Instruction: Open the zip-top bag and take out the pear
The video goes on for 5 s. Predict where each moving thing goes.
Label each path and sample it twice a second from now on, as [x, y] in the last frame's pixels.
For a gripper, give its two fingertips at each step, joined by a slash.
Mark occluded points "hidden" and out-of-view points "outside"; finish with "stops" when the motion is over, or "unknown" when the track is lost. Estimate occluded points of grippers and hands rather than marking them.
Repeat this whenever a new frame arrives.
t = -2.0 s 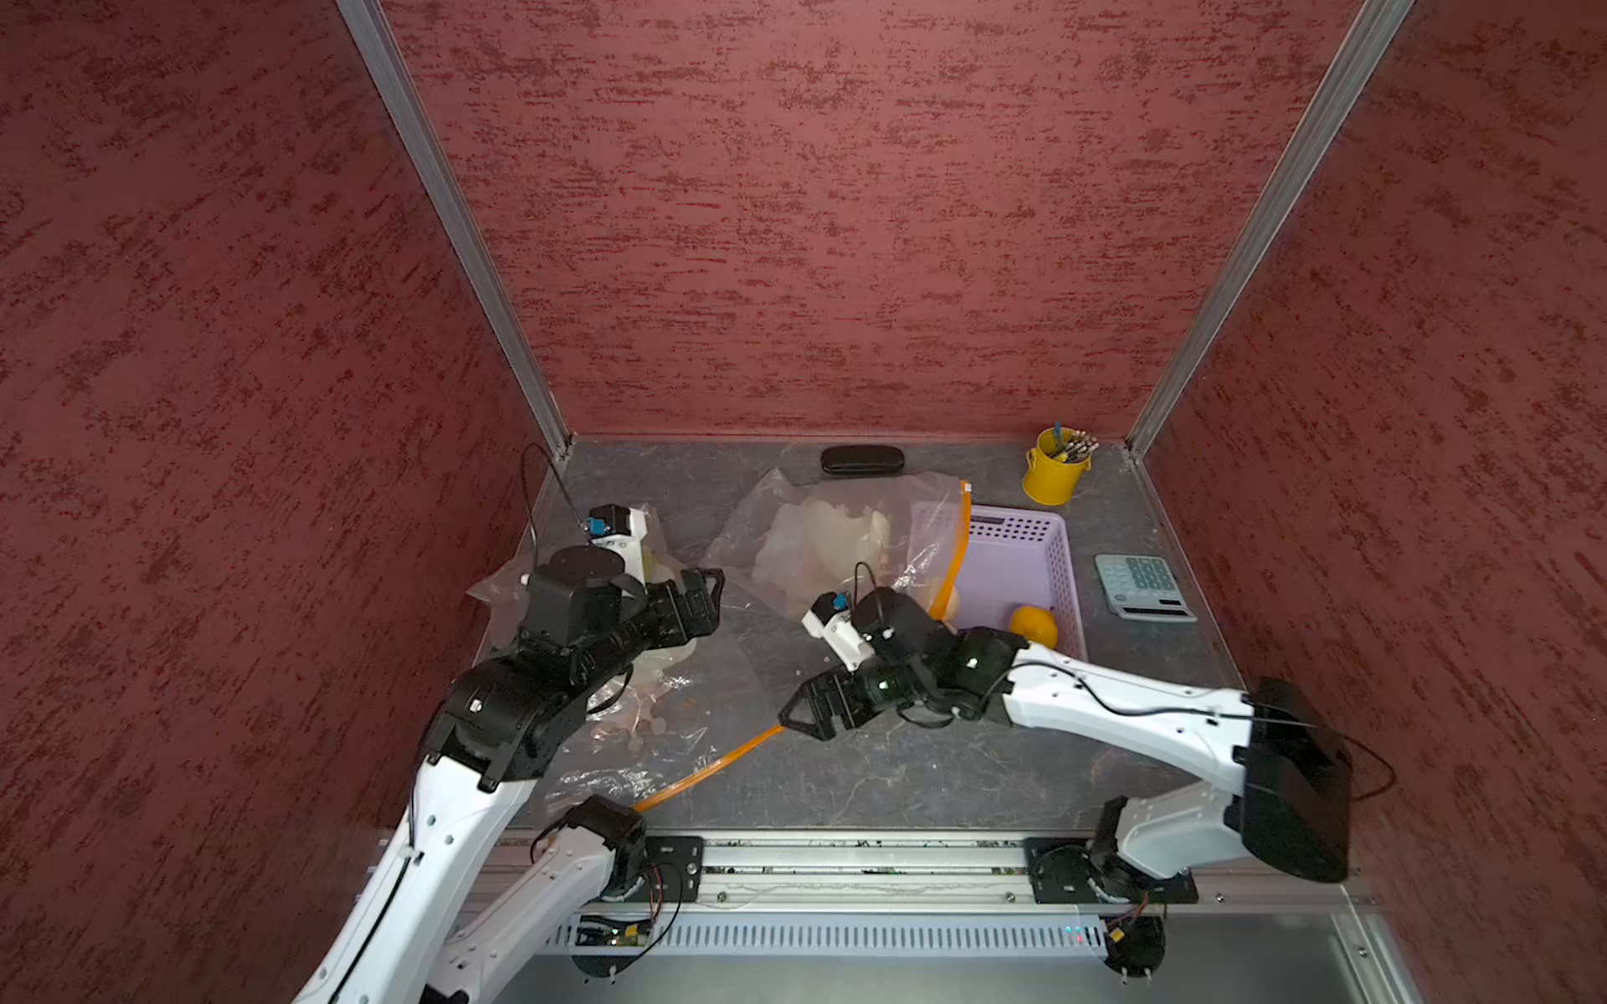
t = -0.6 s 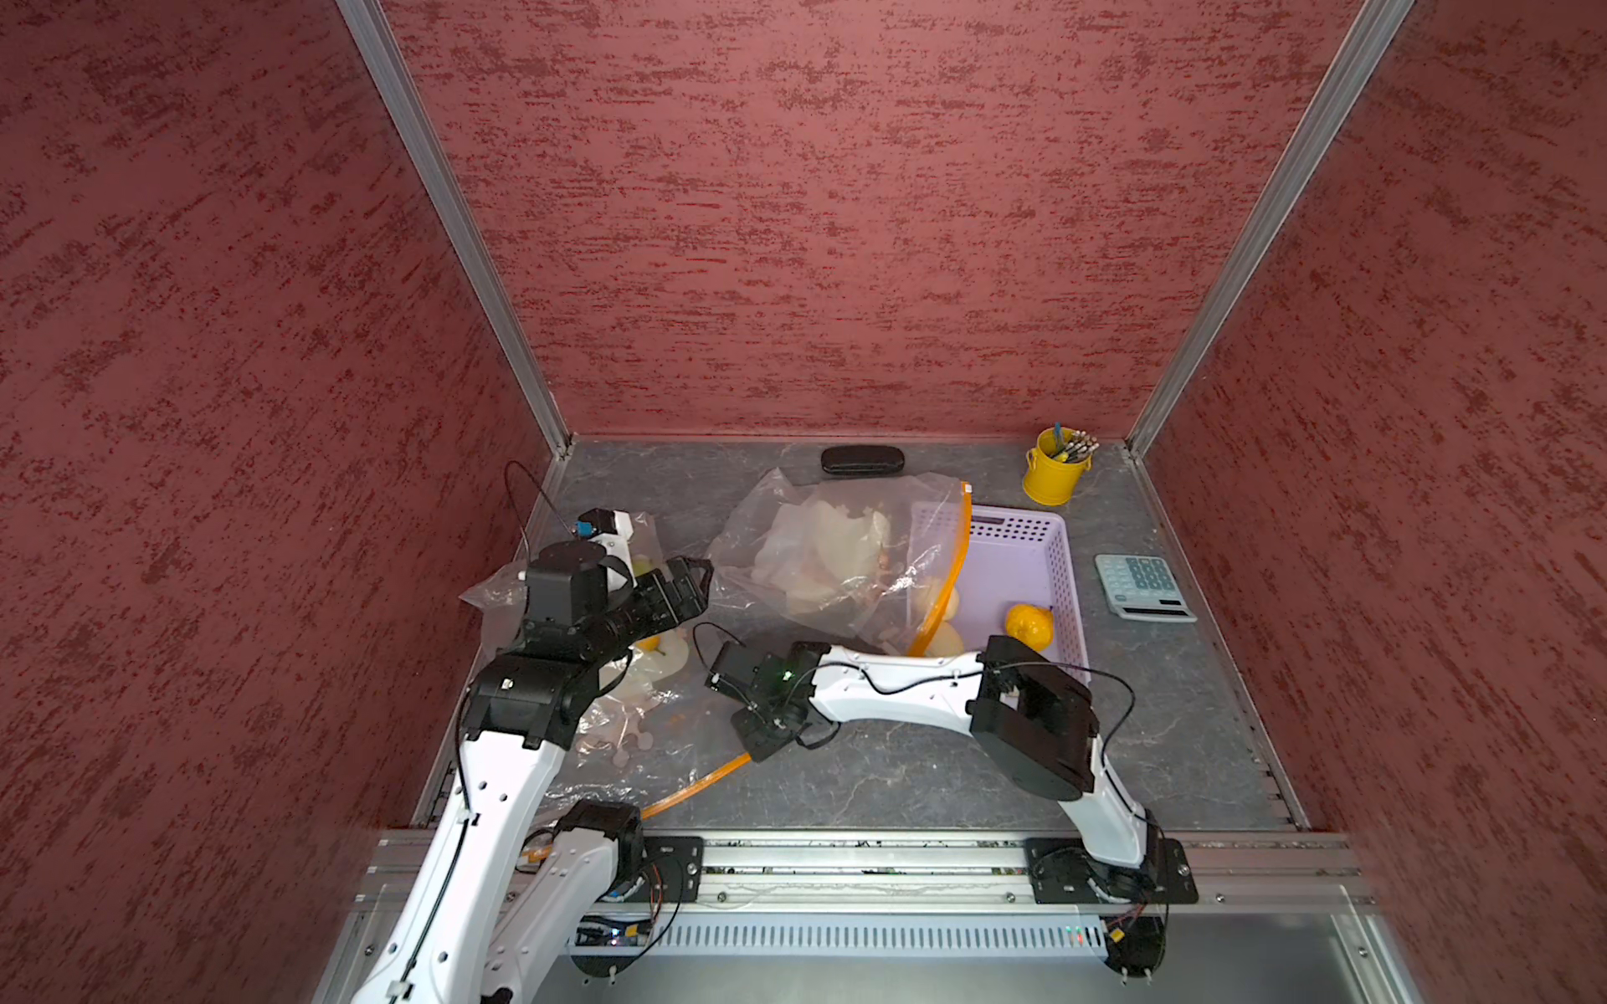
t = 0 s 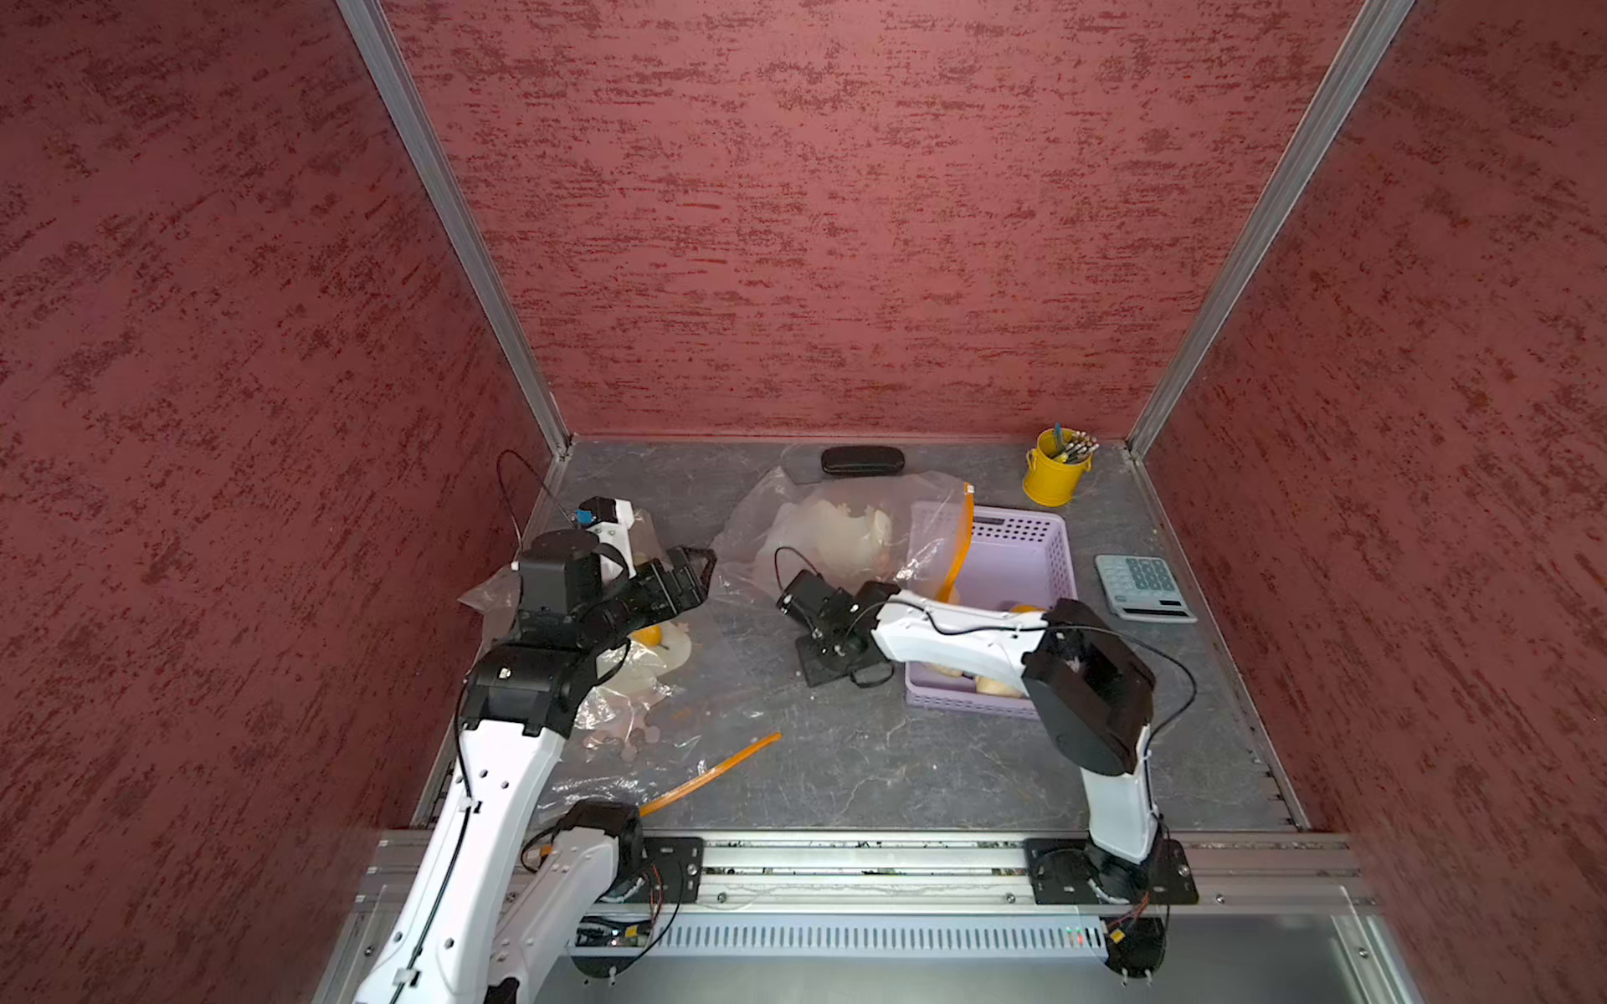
clear zip-top bag with green and yellow fruit: [615, 670] [615, 670] [615, 670] [617, 664] [640, 649] [689, 627] [711, 619] [712, 620] [712, 608] [711, 589] [717, 570]
robot's left gripper: [660, 575]/[713, 556] [645, 556]/[689, 529] [652, 573]/[694, 547] [657, 579]/[698, 554] [649, 551]/[692, 530] [671, 598]/[705, 581] [711, 757]/[751, 726] [724, 772]/[769, 743] [750, 728]/[765, 715] [749, 689]/[749, 689] [746, 634]/[747, 634]
robot's right gripper: [823, 665]/[824, 664] [756, 737]/[796, 724] [727, 756]/[771, 766] [743, 727]/[754, 733] [757, 660]/[759, 660] [828, 559]/[830, 560] [853, 572]/[854, 572] [857, 581]/[858, 581] [859, 588]/[861, 589] [840, 582]/[875, 588] [800, 662]/[820, 616]

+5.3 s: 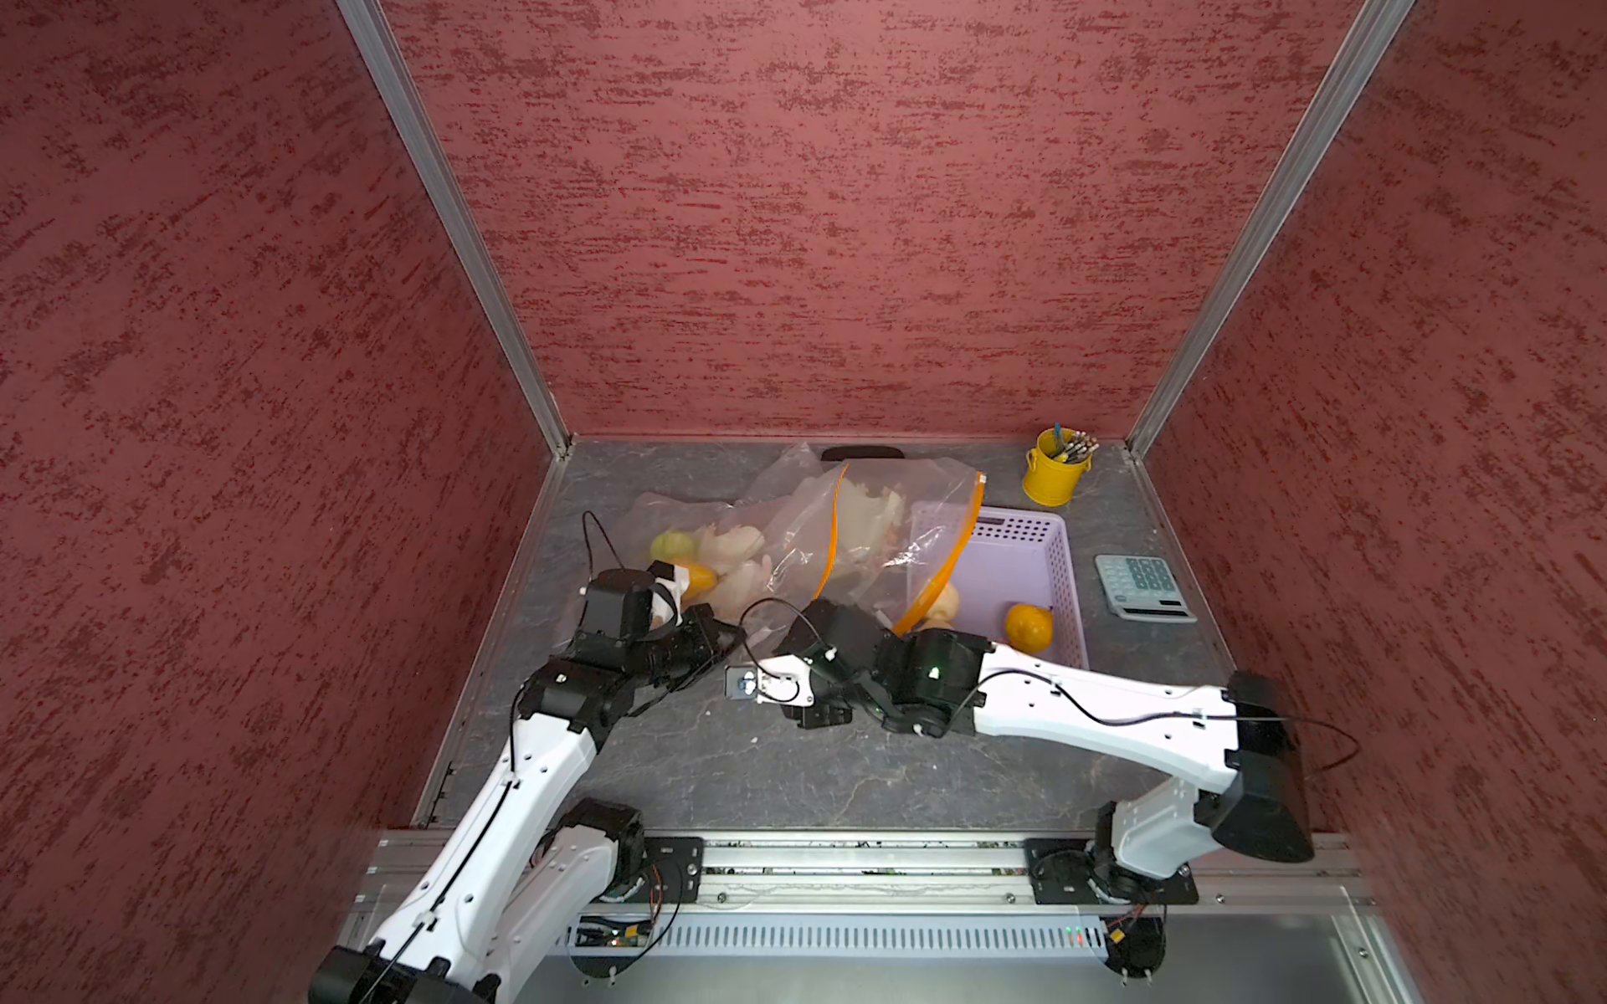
robot's left gripper: [744, 634]/[745, 634] [743, 633]/[743, 633] [744, 635]/[744, 635] [744, 635]/[745, 635] [744, 635]/[744, 634] [675, 592]/[703, 560] [697, 666]/[725, 630] [729, 647]/[734, 597] [755, 597]/[755, 592] [749, 588]/[749, 587] [745, 588]/[745, 587]
robot's right gripper: [777, 691]/[777, 655] [748, 703]/[741, 678] [744, 698]/[737, 678] [745, 678]/[741, 663] [742, 670]/[741, 667] [745, 648]/[744, 645] [755, 612]/[755, 609] [755, 614]/[755, 611] [755, 615]/[755, 612] [755, 614]/[756, 611] [762, 602]/[762, 599]

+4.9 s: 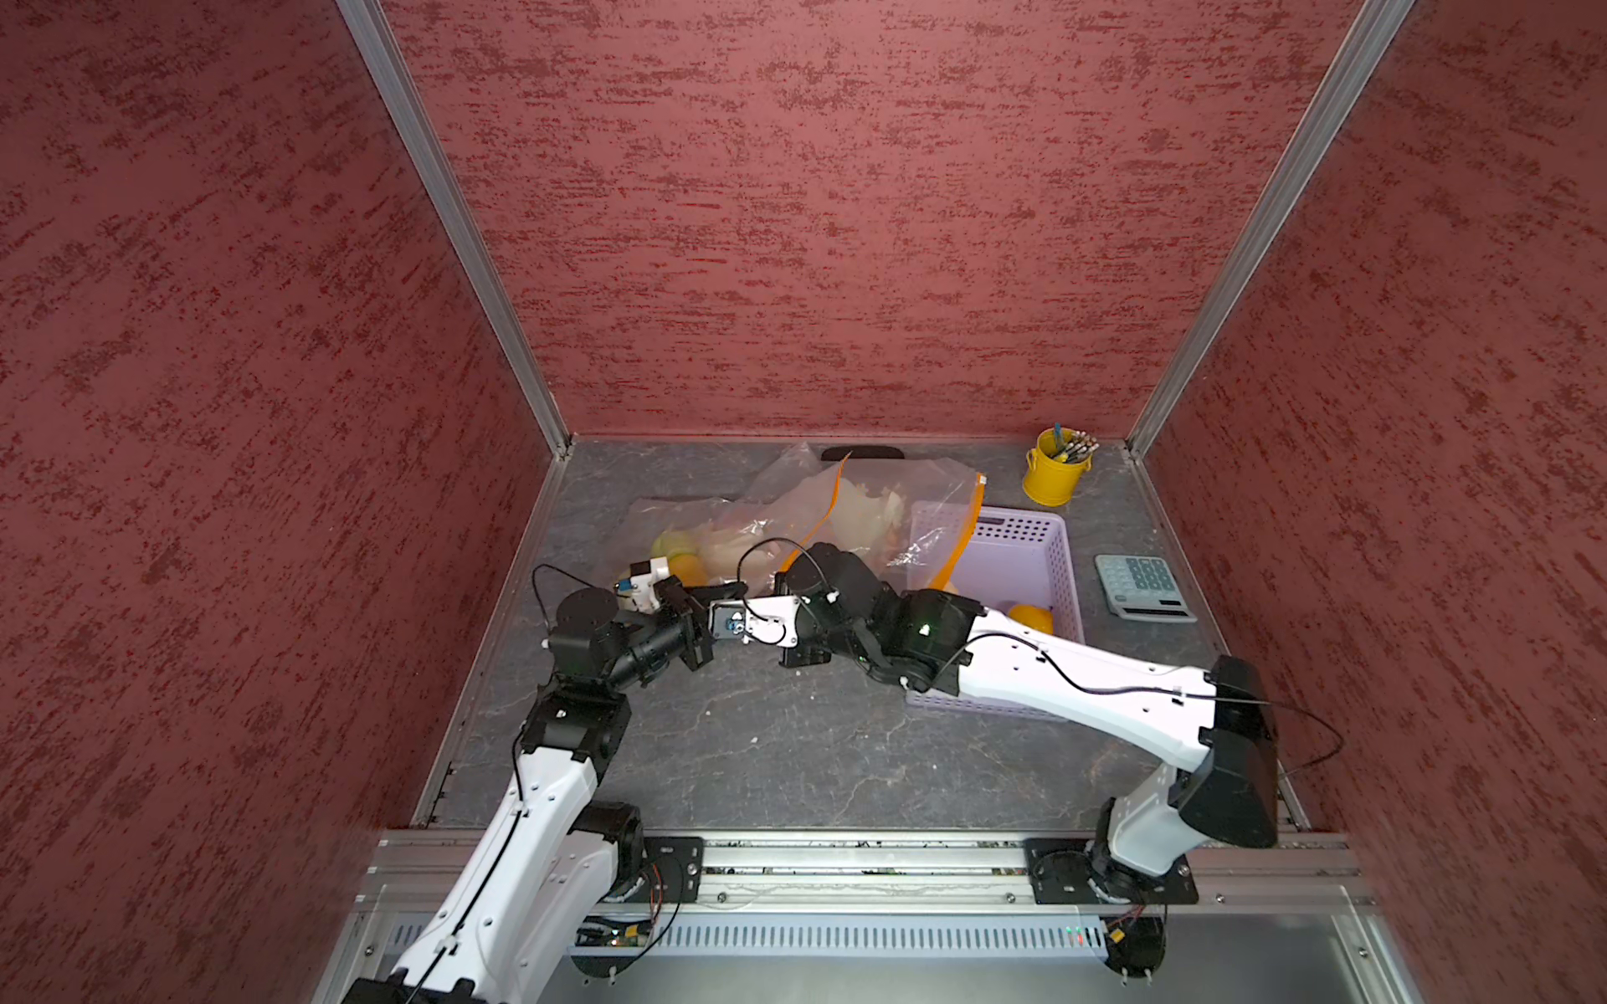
robot's left gripper: [745, 588]/[745, 587] [740, 592]/[740, 592] [737, 594]/[737, 593] [737, 604]/[733, 581] [742, 598]/[741, 558] [754, 620]/[752, 578] [779, 590]/[778, 566] [779, 578]/[779, 577] stops
robot's right gripper: [761, 605]/[762, 602] [764, 596]/[764, 593] [770, 593]/[770, 590] [781, 581]/[781, 578] [787, 574]/[788, 572] [788, 581]/[788, 579] [787, 582]/[787, 580] [786, 584]/[786, 582] [784, 584]/[785, 581] [779, 573]/[779, 571] [788, 563]/[788, 560]

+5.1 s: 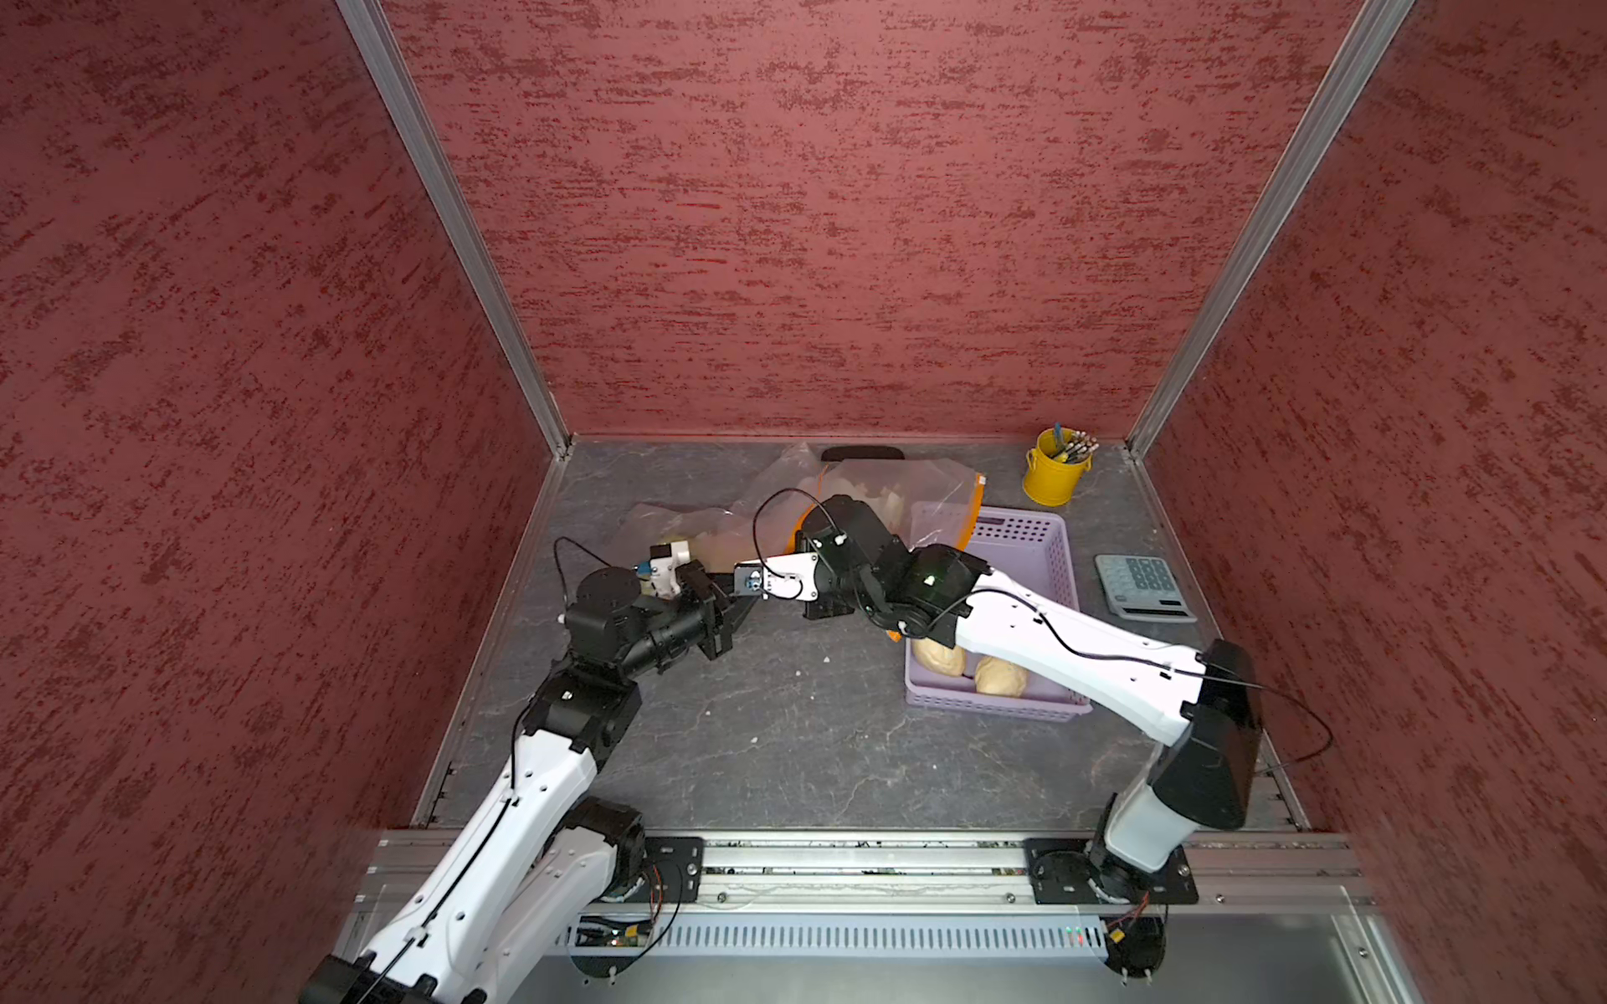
clear zip-top bag with green and yellow fruit: [711, 537] [711, 543] [712, 553] [714, 566] [718, 575] [729, 589] [733, 596] [730, 600] [730, 614] [734, 626] [738, 629]
robot's left gripper: [770, 578]/[770, 577] [758, 582]/[758, 581] [734, 579]/[734, 578] [722, 562]/[722, 562] [720, 557]/[720, 557] [724, 613]/[724, 612] [734, 677]/[734, 676] [743, 660]/[748, 622] [731, 552]/[758, 538] [790, 622]/[829, 599] [832, 622]/[833, 621]
robot's right gripper: [792, 560]/[792, 557] [807, 545]/[808, 542] [823, 533]/[823, 531] [847, 518]/[848, 516] [864, 519]/[865, 517] [863, 521]/[884, 484] [856, 572]/[865, 566] [826, 609]/[846, 608] [833, 607]/[857, 607] [837, 621]/[860, 622] [831, 636]/[851, 635]

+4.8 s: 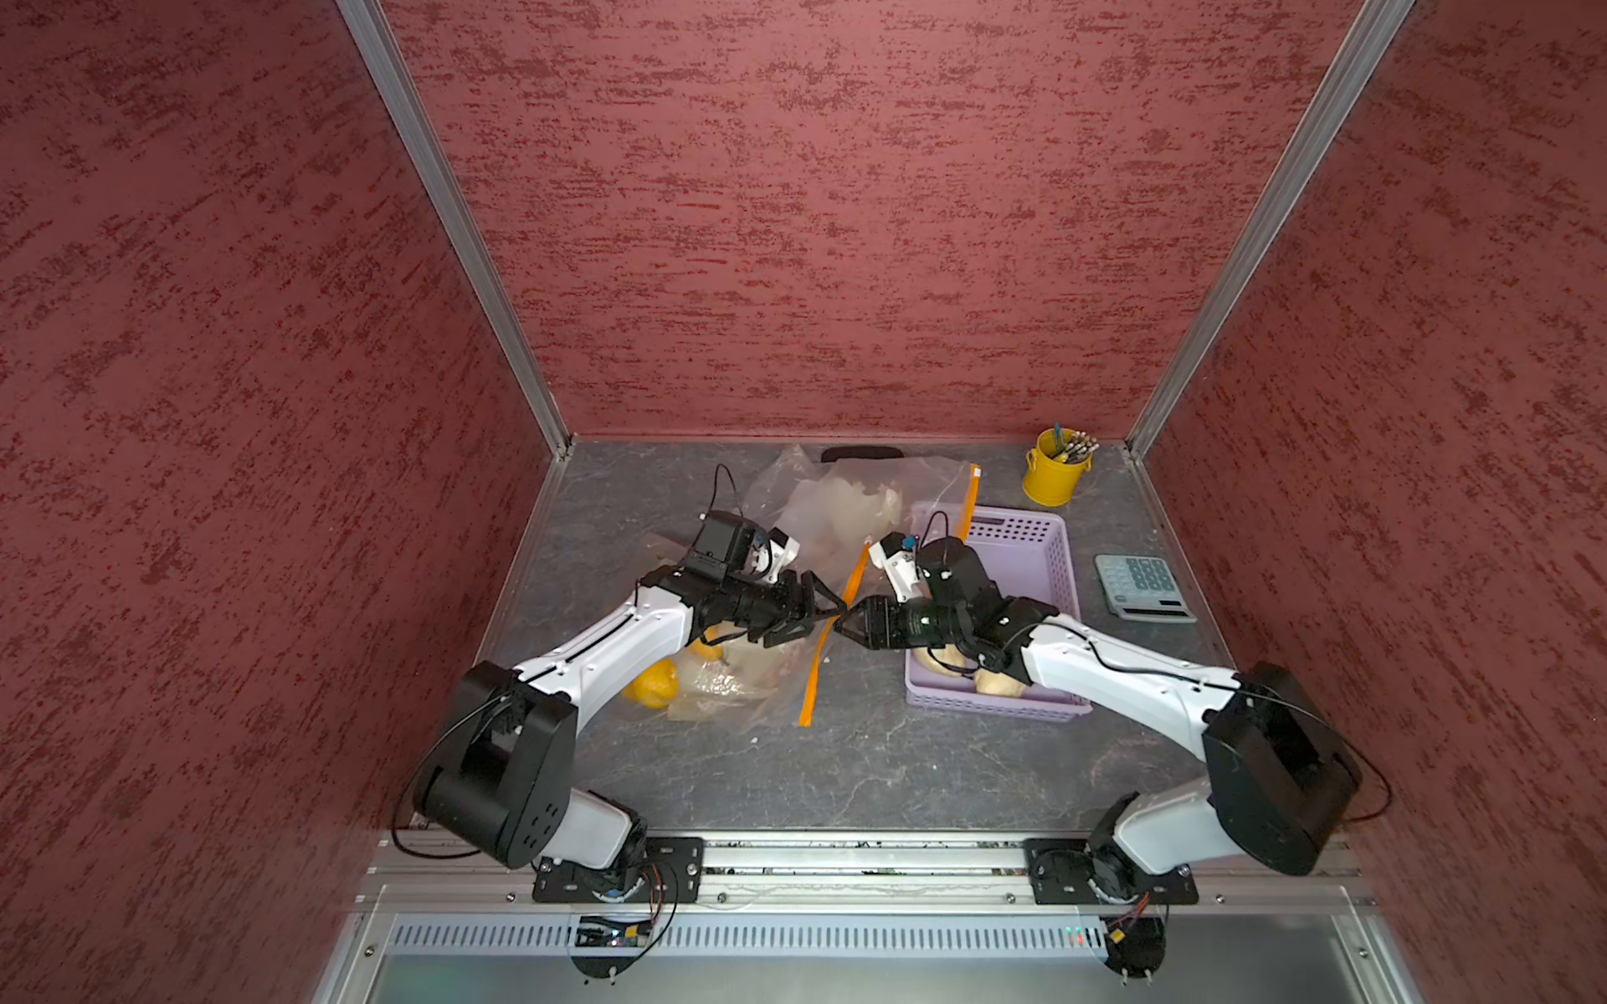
clear zip-top bag with green and yellow fruit: [738, 630] [737, 627] [735, 625] [733, 622] [725, 620] [719, 618] [718, 617] [718, 617] [711, 609] stops
robot's left gripper: [816, 628]/[846, 610] [821, 604]/[825, 601] [817, 606]/[817, 605] [816, 600]/[816, 600] [802, 589]/[803, 589] [792, 581]/[792, 580] [791, 582]/[791, 581] [789, 583]/[789, 582] [782, 579]/[782, 578] stops
robot's right gripper: [834, 626]/[855, 626] [832, 635]/[850, 634] [810, 622]/[830, 619] [784, 625]/[796, 623] [784, 619]/[785, 619] [796, 609]/[812, 602] [775, 627]/[803, 596] [777, 592]/[789, 575] [787, 587]/[788, 586] [801, 612]/[812, 599] [772, 581]/[795, 554]

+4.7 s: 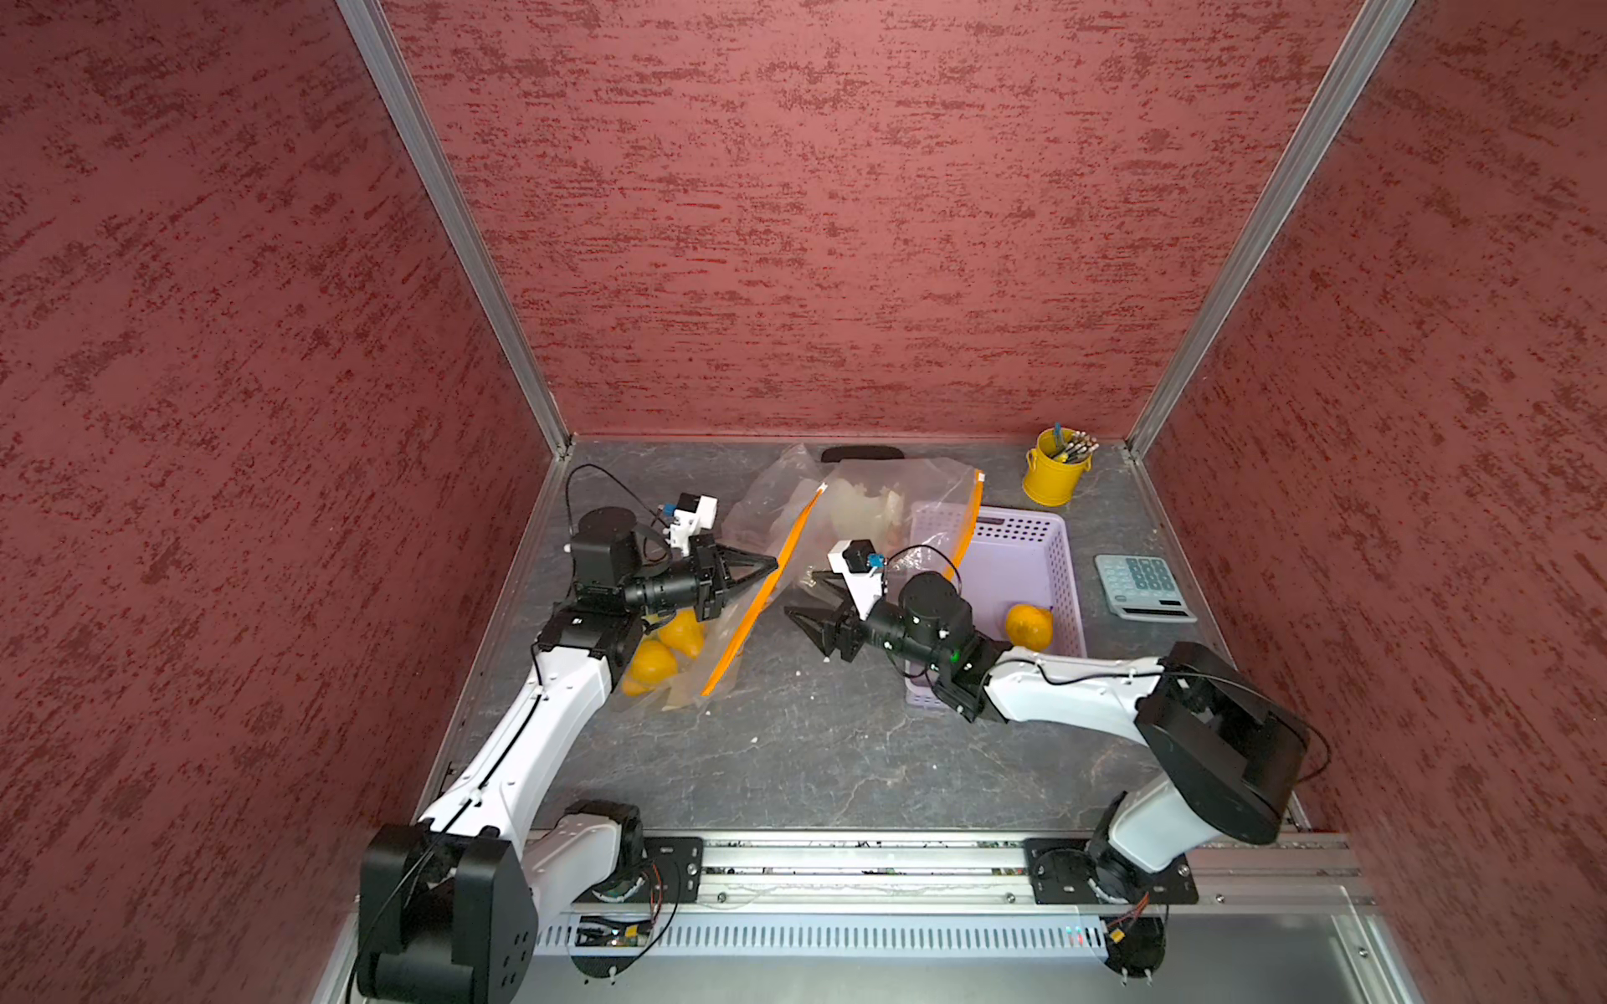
robot's right gripper: [788, 607]/[813, 577] [788, 560]/[789, 559] [803, 586]/[811, 578] [788, 609]/[793, 589] [766, 618]/[766, 608] [761, 614]/[760, 606] [764, 598]/[764, 596] [779, 607]/[779, 607] [780, 614]/[783, 613] [759, 598]/[756, 597] [750, 598]/[750, 598]

